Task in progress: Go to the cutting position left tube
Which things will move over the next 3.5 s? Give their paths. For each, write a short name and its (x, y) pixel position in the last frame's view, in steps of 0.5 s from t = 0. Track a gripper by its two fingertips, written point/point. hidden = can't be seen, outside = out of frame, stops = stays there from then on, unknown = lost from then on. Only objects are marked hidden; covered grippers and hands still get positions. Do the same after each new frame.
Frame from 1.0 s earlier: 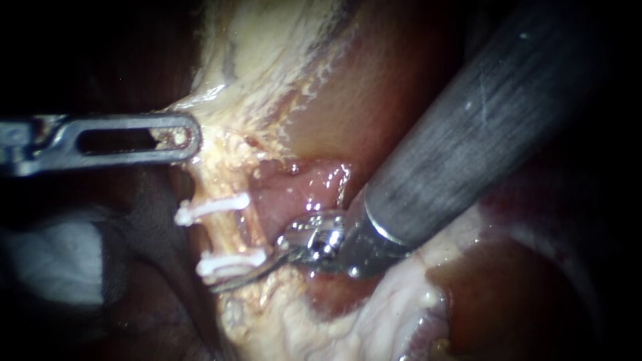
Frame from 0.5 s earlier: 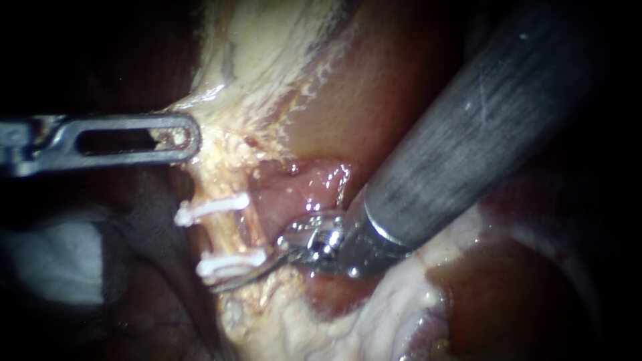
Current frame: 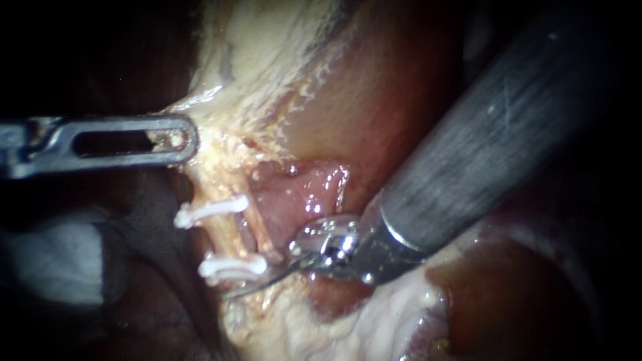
white surgical clip: (212, 211) (210, 212) (209, 214) (210, 219) (209, 219) (207, 221) (203, 223) (202, 223)
white double surgical clip: (233, 267) (232, 269) (232, 271) (233, 274) (232, 275) (230, 277) (225, 281) (226, 281)
right gripper: (222, 297)/(226, 254) (255, 295)/(256, 249) (268, 289)/(265, 241) (240, 280)/(241, 235) (225, 280)/(227, 237) (209, 284)/(214, 240) (188, 293)/(193, 248) (170, 289)/(185, 249)

